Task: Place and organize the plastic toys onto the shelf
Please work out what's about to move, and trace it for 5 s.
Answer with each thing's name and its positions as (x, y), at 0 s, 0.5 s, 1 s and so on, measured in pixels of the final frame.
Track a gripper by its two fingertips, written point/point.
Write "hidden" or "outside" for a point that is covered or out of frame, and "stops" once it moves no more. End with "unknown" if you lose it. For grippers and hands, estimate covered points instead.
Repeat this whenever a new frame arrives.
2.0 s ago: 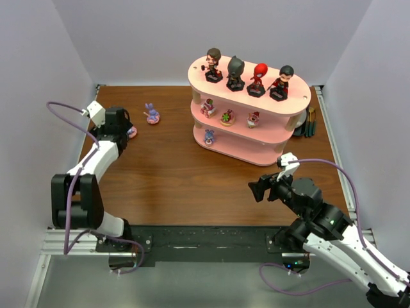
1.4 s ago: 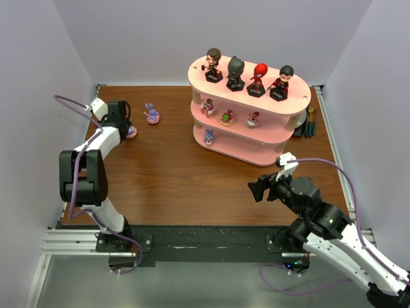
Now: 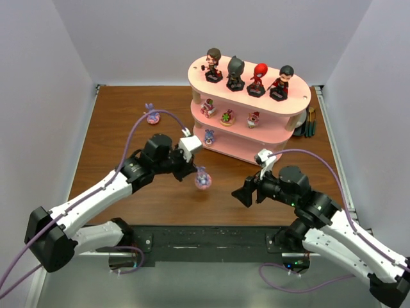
purple bunny toy in pink cup: (202, 178) (218, 192) (222, 196) (222, 199) (222, 198) (222, 181) (220, 165) (219, 151) (222, 158) (224, 169) (224, 171)
robot's left gripper: (196, 169)/(196, 169) (214, 181)/(214, 181) (219, 185)/(219, 185) (221, 185)/(221, 185) (211, 165)/(219, 183) (152, 142)/(174, 150) (136, 141)/(159, 144) (160, 144)/(180, 154) (201, 157)/(217, 171) (218, 155)/(231, 164) (216, 161)/(229, 168)
robot's right gripper: (232, 193)/(244, 182) (223, 191)/(232, 181) (222, 188)/(227, 181) (224, 187)/(225, 185) (226, 185)/(226, 184) (227, 161)/(227, 160) (222, 147)/(223, 147) (224, 138)/(225, 138) (230, 149)/(231, 149) (230, 158)/(230, 158) (230, 161)/(230, 161)

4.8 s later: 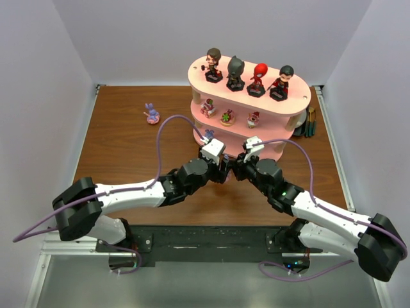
purple bunny toy in pink cup: (224, 171) (223, 171) (223, 171) (223, 171) (222, 168) (222, 153) (225, 146) stops
robot's left gripper: (218, 158)/(231, 166) (215, 162)/(230, 171) (216, 167)/(230, 176) (219, 168)/(228, 174) (219, 164)/(228, 170) (217, 149)/(227, 154) (222, 143)/(231, 148) (221, 141)/(231, 146) (220, 140)/(230, 144) (219, 137)/(232, 142) (212, 141)/(228, 146)
robot's right gripper: (230, 160)/(230, 160) (229, 161)/(230, 161) (229, 161)/(230, 161) (229, 161)/(230, 161) (230, 158)/(243, 154) (252, 161)/(270, 158) (262, 167)/(282, 164) (264, 168)/(284, 166) stops

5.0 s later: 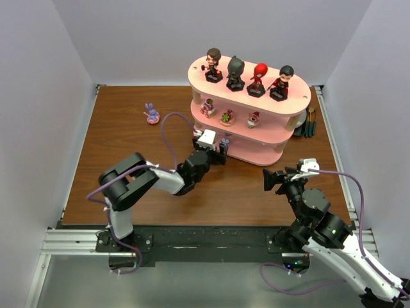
purple bunny toy on pink base: (152, 114) (152, 114) hidden hidden hidden hidden (173, 137) (197, 174) (213, 194) (216, 195) (218, 196)
robot's left gripper: (211, 141)/(227, 146) (181, 136)/(199, 138) (142, 133)/(160, 129) (142, 111)/(156, 106) (146, 109)/(154, 106) (148, 115)/(149, 115) (176, 128)/(177, 128) (207, 173)/(207, 174) (219, 187)/(219, 188) (222, 188)/(222, 189) (223, 188)/(223, 189)
robot's right gripper: (264, 169)/(285, 166) (262, 172)/(284, 169) (260, 174)/(283, 170) (259, 175)/(281, 171) (257, 176)/(279, 171) (255, 177)/(276, 172) (237, 190)/(255, 179) (227, 190)/(241, 175) (224, 189)/(233, 173) (223, 192)/(229, 178) (225, 187)/(225, 186)

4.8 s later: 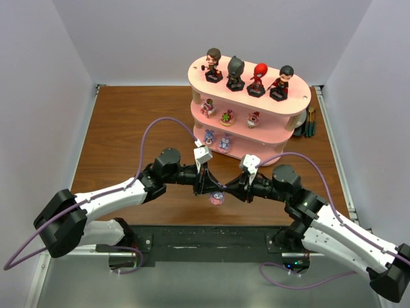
purple bunny toy on pink base: (217, 196) (220, 197) (230, 181) (238, 163) (238, 159) hidden hidden hidden hidden (247, 153) (247, 153)
robot's left gripper: (223, 188)/(223, 189) (223, 180)/(226, 189) (184, 146)/(198, 157) (141, 149)/(162, 153) (136, 149)/(158, 151) (136, 148)/(157, 151) (136, 148)/(157, 151) (136, 149)/(157, 152) (136, 149)/(158, 152) (133, 150)/(156, 152) (107, 154)/(132, 149)
robot's right gripper: (224, 188)/(225, 185) (228, 187)/(228, 187) (238, 173)/(238, 173) (245, 156)/(245, 156) (244, 150)/(245, 150) (243, 149)/(243, 149) (245, 147)/(245, 147) (246, 147)/(250, 145) (244, 148)/(256, 143) (247, 159)/(269, 155) (288, 159)/(313, 163)

